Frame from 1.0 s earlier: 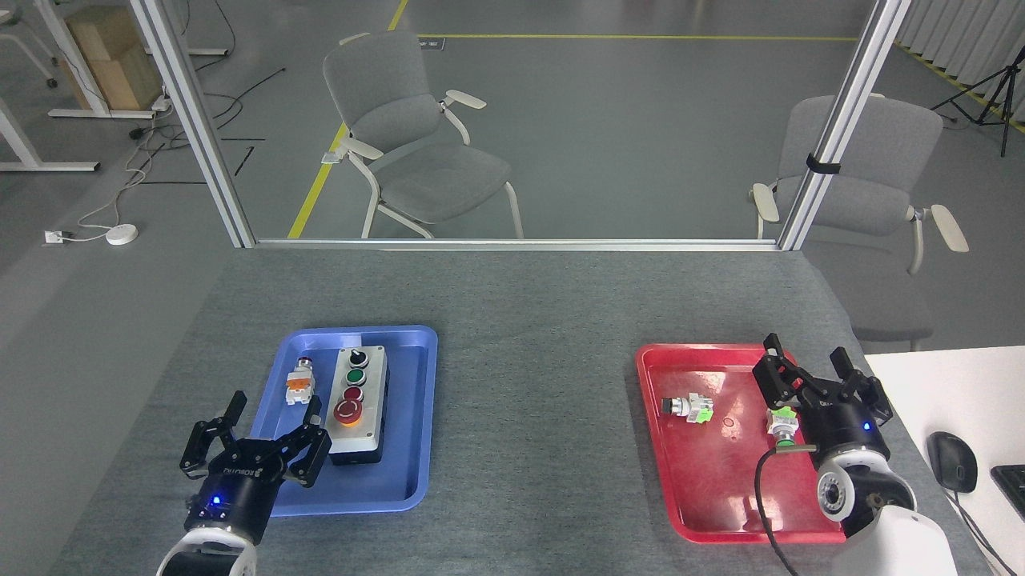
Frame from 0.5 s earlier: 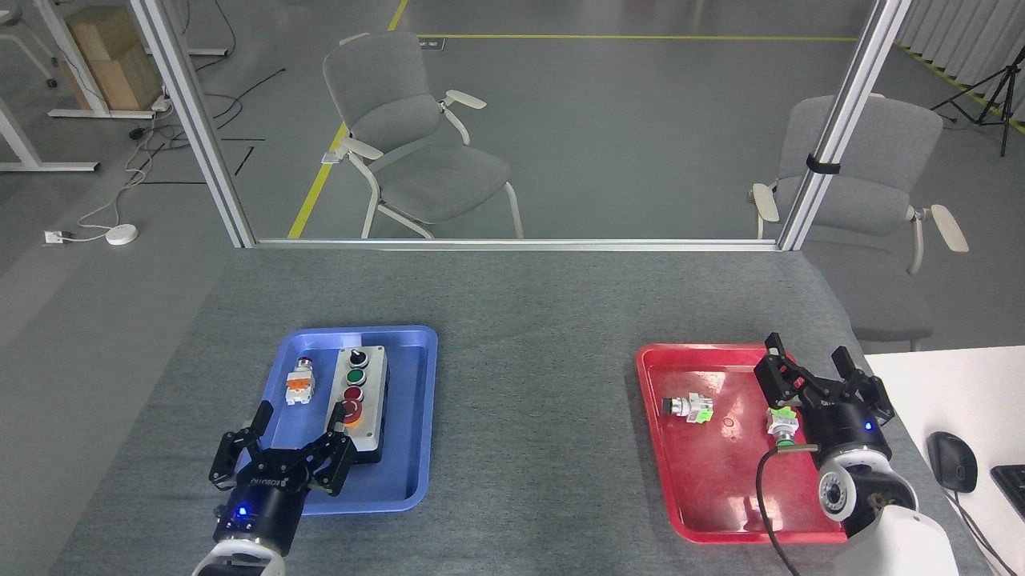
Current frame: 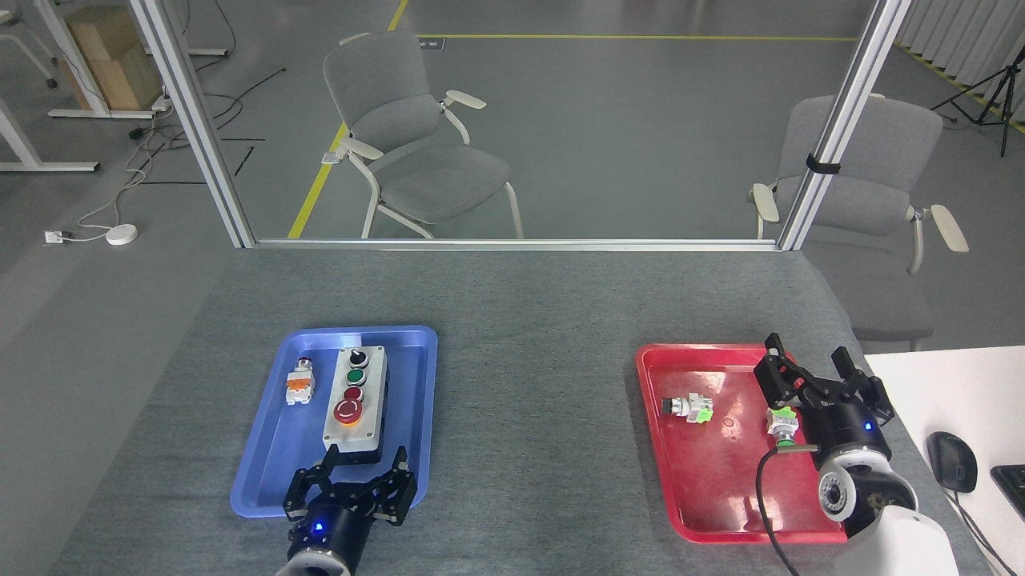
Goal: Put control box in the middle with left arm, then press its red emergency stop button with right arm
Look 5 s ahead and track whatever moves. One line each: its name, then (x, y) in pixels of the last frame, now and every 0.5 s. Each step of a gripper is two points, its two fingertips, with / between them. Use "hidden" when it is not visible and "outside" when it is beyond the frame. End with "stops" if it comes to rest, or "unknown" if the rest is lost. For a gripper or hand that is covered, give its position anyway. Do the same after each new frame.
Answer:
grey control box with buttons: (357, 402) (357, 402) (357, 402) (357, 398) (352, 391) (380, 370) (475, 409) (543, 440) (559, 446) stops
robot's left gripper: (335, 448)/(396, 448) (320, 454)/(381, 450) (324, 447)/(383, 441) (324, 434)/(382, 429) (339, 420)/(361, 418) (362, 388)/(362, 388) (468, 438)/(468, 438) (541, 465)/(541, 465) (526, 465)/(566, 486) (509, 474)/(563, 499) (414, 486)/(471, 508)
robot's right gripper: (833, 350)/(772, 339) (832, 351)/(771, 340) (832, 351)/(771, 339) (831, 350)/(770, 338) (826, 352)/(766, 341) (826, 349)/(766, 338) (824, 346)/(764, 335) (825, 345)/(765, 333) (790, 328)/(767, 326) (692, 338)/(692, 338) (558, 390)/(558, 390)

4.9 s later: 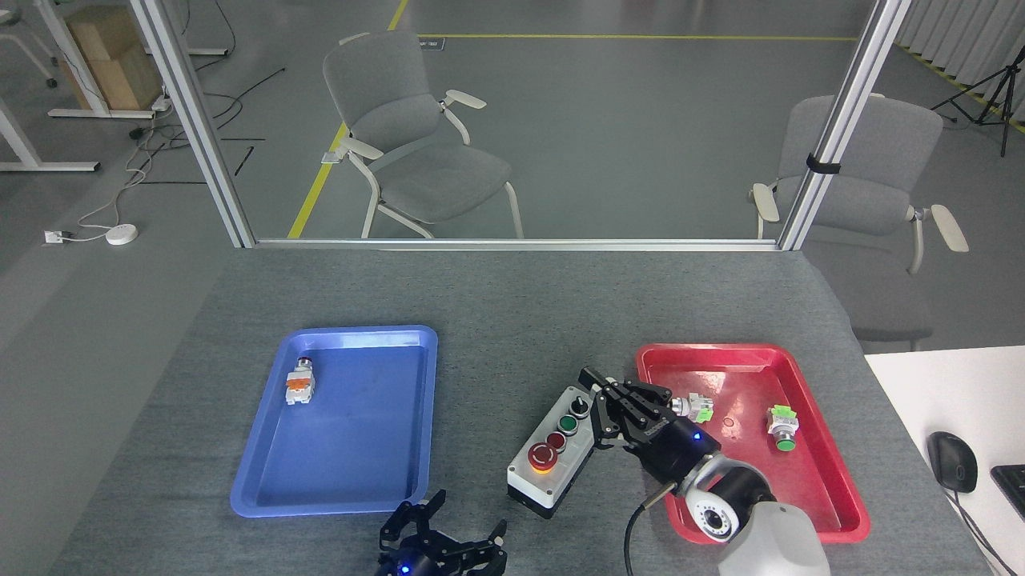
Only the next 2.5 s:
robot's left gripper: (445, 494)/(500, 519) (308, 425)/(368, 431) (242, 357)/(299, 345) (246, 357)/(303, 345) (249, 364)/(306, 352) (248, 374)/(306, 362)
robot's right gripper: (584, 374)/(584, 374) (534, 428)/(534, 428) (537, 451)/(537, 451) (558, 433)/(522, 452) (656, 314)/(627, 313) (758, 330)/(719, 324)

